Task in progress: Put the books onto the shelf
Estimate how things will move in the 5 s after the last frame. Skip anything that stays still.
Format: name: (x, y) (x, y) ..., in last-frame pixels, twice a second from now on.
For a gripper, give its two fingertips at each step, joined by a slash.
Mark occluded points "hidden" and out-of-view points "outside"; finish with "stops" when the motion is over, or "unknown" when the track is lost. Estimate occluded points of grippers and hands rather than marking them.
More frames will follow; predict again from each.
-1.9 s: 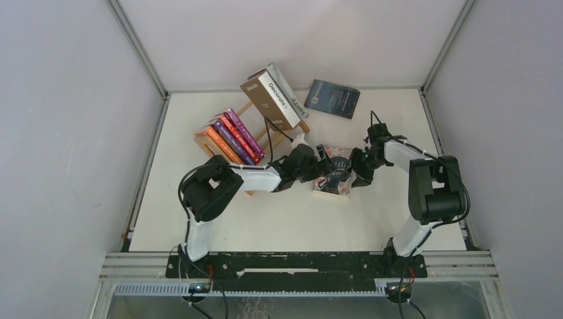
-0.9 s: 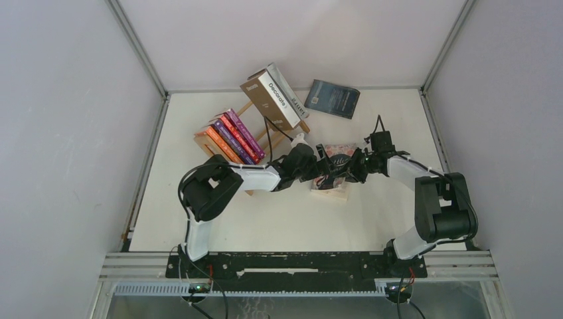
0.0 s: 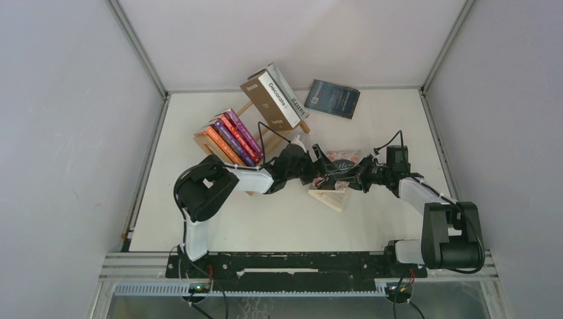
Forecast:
floral Little Women book: (336, 176) (335, 174) (328, 172) (306, 159) (277, 134) (263, 121) (258, 117) (254, 119) (252, 121) stops
robot's left gripper: (323, 177)/(338, 168) (330, 173)/(333, 171) (326, 173)/(329, 172) (296, 164)/(301, 163) (269, 131)/(274, 128) (264, 125)/(270, 122) (257, 117)/(261, 114) (252, 121)/(256, 119) (251, 122)/(255, 119) (250, 126)/(254, 123) (248, 131)/(258, 123)
robot's right gripper: (335, 179)/(336, 180) (337, 180)/(337, 181) (337, 178)/(340, 187) (339, 173)/(347, 188) (336, 173)/(347, 185) (334, 172)/(346, 184) (332, 167)/(345, 178) (327, 164)/(340, 176) (324, 165)/(337, 176) stops

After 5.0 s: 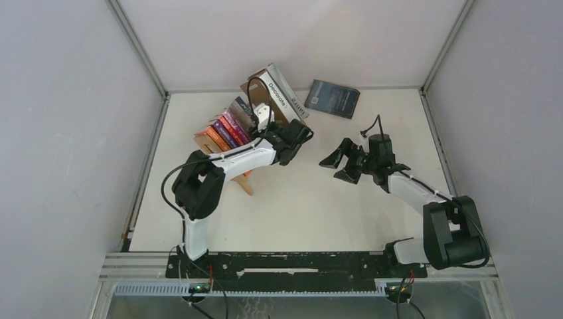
robot's left gripper: (249, 131)/(258, 123) (249, 124)/(259, 116) (246, 120)/(257, 111) (214, 124)/(229, 109) (204, 152)/(218, 138) (198, 163)/(212, 149) (199, 168)/(213, 154) (199, 168)/(213, 155) (198, 168)/(211, 155) stops
robot's right gripper: (320, 164)/(333, 174) (318, 167)/(332, 177) (309, 164)/(326, 169) (288, 134)/(304, 129) (258, 123)/(270, 115) (250, 120)/(261, 111) (250, 120)/(253, 117) (251, 120)/(254, 117) (243, 126)/(247, 123) (240, 132)/(248, 125) (242, 130)/(251, 122)

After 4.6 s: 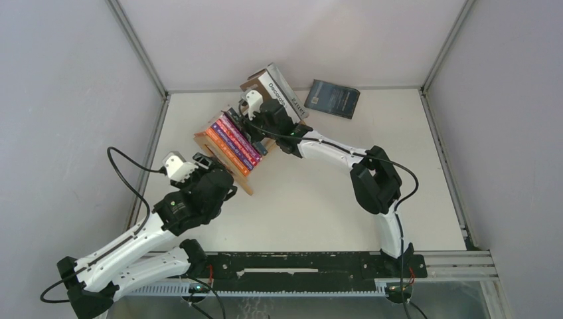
floral Little Women book: (246, 131) (246, 132) (246, 132) (245, 132) (245, 132) (245, 132) (245, 132) (245, 132) (233, 139) (225, 142) (217, 145)
wooden shelf rack with books: (254, 134) (254, 134) (254, 134) (254, 134) (254, 134) (254, 134) (254, 134) (253, 135) (243, 141) (235, 146) (227, 151)
robot's left gripper: (199, 170)/(212, 156) (196, 173)/(209, 159) (189, 173)/(208, 154) (186, 165)/(203, 146) (192, 162)/(210, 146) (199, 159)/(218, 145) (199, 156)/(218, 143) (197, 158)/(217, 146) (194, 161)/(214, 149) (193, 164)/(213, 154) (202, 166)/(222, 158)
robot's right gripper: (240, 133)/(250, 125) (242, 130)/(252, 121) (244, 119)/(264, 104) (290, 88)/(290, 88) (324, 86)/(324, 86) (311, 91)/(311, 91) (295, 96)/(295, 96) (298, 110)/(298, 110) (285, 113)/(285, 113) (269, 119)/(269, 119) (254, 119)/(254, 119)

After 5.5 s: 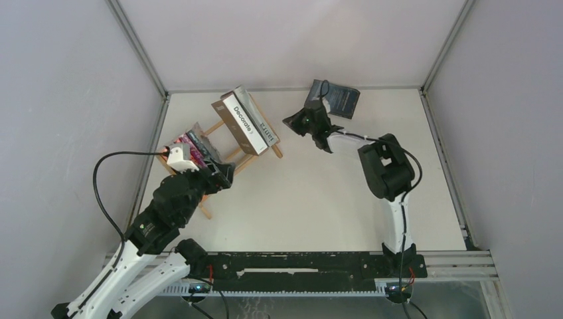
floral Little Women book: (208, 149) (208, 149) (208, 149) (207, 149) (202, 148) (197, 146) stops
wooden shelf rack with books: (219, 156) (219, 156) (219, 156) (217, 154) (212, 151) (207, 146) stops
robot's left gripper: (214, 167)/(234, 163) (220, 171)/(239, 168) (222, 169)/(242, 167) (223, 169)/(243, 166) (226, 166)/(246, 163) (227, 165)/(247, 161) (257, 153)/(277, 151) (301, 116)/(321, 114) (295, 102)/(313, 95) (298, 97)/(310, 85) (302, 99)/(311, 86)
robot's right gripper: (284, 121)/(284, 121) (282, 139)/(282, 139) (278, 144)/(278, 144) (272, 143)/(272, 143) (265, 136)/(265, 136) (248, 130)/(248, 130) (284, 137)/(287, 138) (331, 108)/(337, 114) (344, 103)/(349, 110) (345, 100)/(350, 107) (352, 94)/(356, 101)

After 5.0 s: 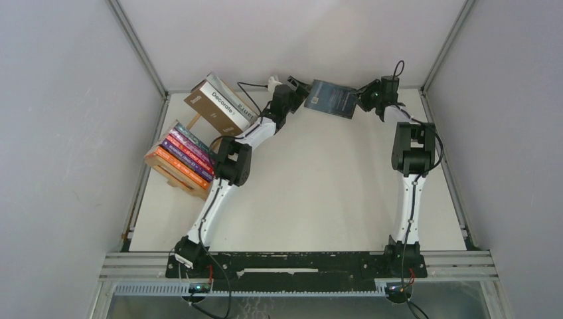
dark blue book: (333, 99) (333, 99) (333, 99) (333, 99) (332, 98) (331, 98) (331, 105) (330, 120) (329, 135) (319, 158) (301, 189)
robot's left gripper: (302, 99)/(311, 86) (302, 99)/(311, 85) (301, 100)/(309, 87) (301, 101)/(310, 88) (304, 102)/(312, 89) (305, 103)/(313, 91) (307, 105)/(315, 95) (309, 116)/(318, 107) (309, 141)/(320, 133) (308, 190)/(322, 184) (314, 179)/(327, 175)
robot's right gripper: (352, 93)/(356, 100) (353, 94)/(356, 101) (355, 97)/(358, 103) (357, 103)/(360, 109) (353, 101)/(356, 107) (351, 101)/(355, 107) (352, 106)/(356, 112) (353, 112)/(357, 118) (350, 125)/(355, 130) (329, 137)/(336, 140) (306, 175)/(313, 177)

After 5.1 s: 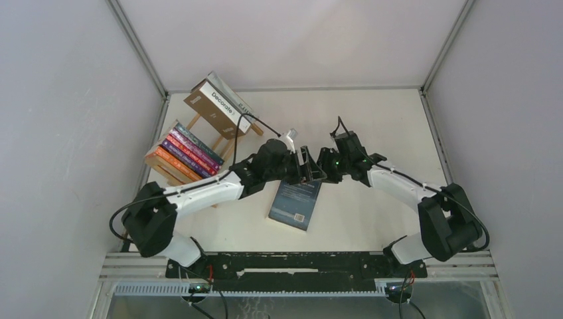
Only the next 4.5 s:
dark blue book: (296, 198) (296, 198) (296, 198) (296, 197) (295, 193) (294, 190) (297, 193) (312, 199) (318, 200) (322, 199)
robot's left gripper: (311, 178)/(325, 175) (274, 190)/(293, 185) (264, 198)/(285, 194) (273, 200)/(285, 198) (274, 199)/(282, 197) (274, 197)/(282, 196) (277, 194)/(284, 193) (295, 194)/(299, 193) (299, 198)/(302, 197) (302, 199)/(304, 198)
robot's right gripper: (309, 178)/(316, 179) (324, 189)/(333, 192) (314, 197)/(324, 201) (308, 195)/(317, 201) (306, 188)/(313, 194) (303, 182)/(310, 187) (294, 206)/(301, 209) (290, 219)/(296, 220) (318, 201)/(327, 204) (332, 203)/(345, 210)

